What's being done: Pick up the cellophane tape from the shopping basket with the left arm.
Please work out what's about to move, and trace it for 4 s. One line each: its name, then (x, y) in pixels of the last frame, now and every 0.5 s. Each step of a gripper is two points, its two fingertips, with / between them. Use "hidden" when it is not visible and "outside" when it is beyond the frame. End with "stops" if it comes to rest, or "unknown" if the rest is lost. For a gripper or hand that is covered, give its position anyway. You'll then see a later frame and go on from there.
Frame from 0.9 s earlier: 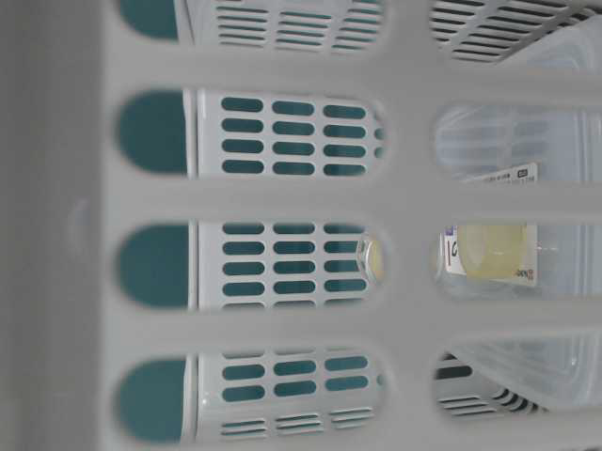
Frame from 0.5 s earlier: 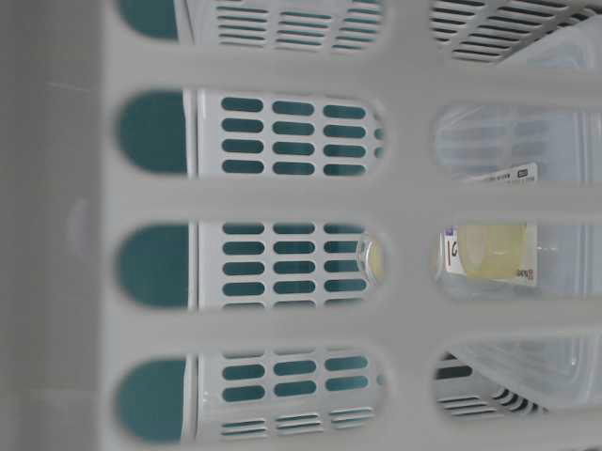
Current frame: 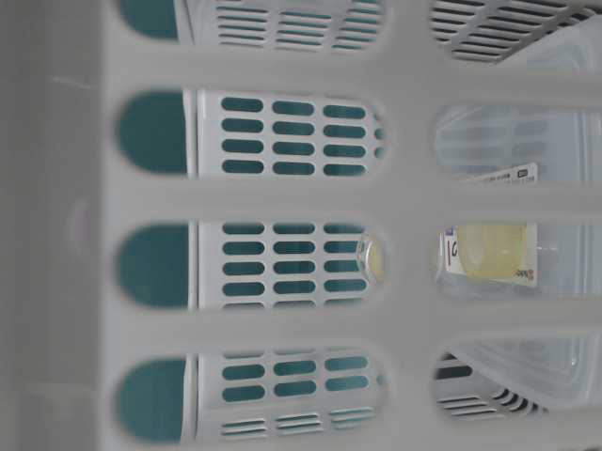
yellowish cellophane tape roll: (491, 246) (491, 246) (491, 246) (493, 247) (424, 244) (228, 234) (110, 232) (115, 234) (119, 232)
black and white robot gripper: outside (262, 310)/(252, 291) (404, 269)/(375, 256) (509, 241)/(473, 235) (458, 231)/(432, 232) (247, 217)/(230, 224) (120, 213)/(107, 223) (125, 214)/(112, 224) (130, 212)/(117, 223)

